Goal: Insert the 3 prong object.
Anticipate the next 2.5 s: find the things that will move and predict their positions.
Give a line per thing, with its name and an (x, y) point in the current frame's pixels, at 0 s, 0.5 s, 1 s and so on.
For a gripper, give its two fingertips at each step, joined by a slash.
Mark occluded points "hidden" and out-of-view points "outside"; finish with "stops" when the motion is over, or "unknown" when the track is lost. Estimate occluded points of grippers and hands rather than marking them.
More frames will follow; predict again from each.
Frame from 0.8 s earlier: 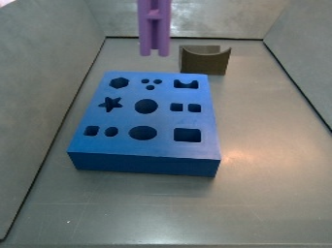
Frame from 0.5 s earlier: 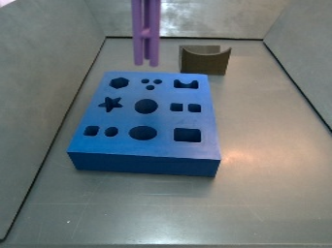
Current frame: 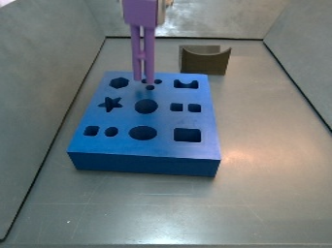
purple three-prong peg: (142, 32) (144, 40) (146, 41) (150, 40) (150, 49) (147, 66)
blue block with shaped holes: (147, 123) (147, 123) (147, 123) (147, 123) (145, 127) (144, 130)
robot gripper: (161, 23)/(123, 17) (158, 35)/(130, 25) (153, 38)/(139, 27) (153, 37)/(145, 26) (154, 47)/(145, 36) (151, 64)/(141, 53)

